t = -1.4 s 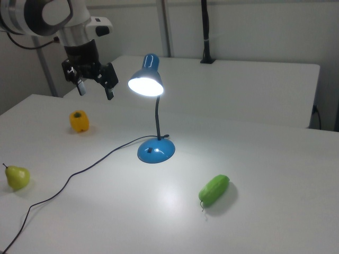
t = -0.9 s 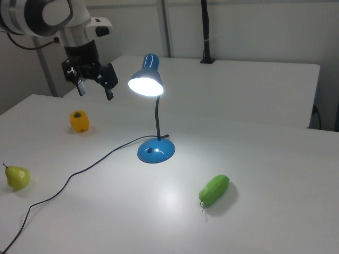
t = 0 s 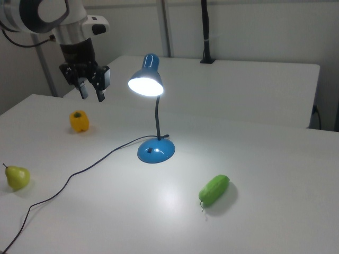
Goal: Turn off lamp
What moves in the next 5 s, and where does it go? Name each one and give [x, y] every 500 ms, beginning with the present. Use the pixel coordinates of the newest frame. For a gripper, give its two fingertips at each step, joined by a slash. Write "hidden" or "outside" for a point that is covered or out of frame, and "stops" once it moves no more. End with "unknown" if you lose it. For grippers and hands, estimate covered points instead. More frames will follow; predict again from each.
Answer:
gripper: [102, 100]/[87, 97] [94, 99]/[93, 99] [99, 107]/[99, 107] [113, 125]/[113, 125] [128, 141]/[128, 141] [143, 141]/[143, 141] [150, 144]/[150, 144] [152, 148]/[152, 148] [152, 150]/[151, 150] [152, 151]/[152, 151] [141, 162]/[141, 162]

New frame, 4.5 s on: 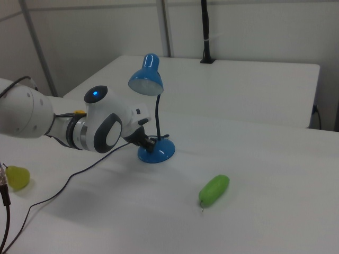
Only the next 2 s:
gripper: [152, 151]/[152, 151] [142, 162]/[142, 162] [115, 155]/[109, 154] [94, 113]/[73, 107] [93, 98]/[71, 91]

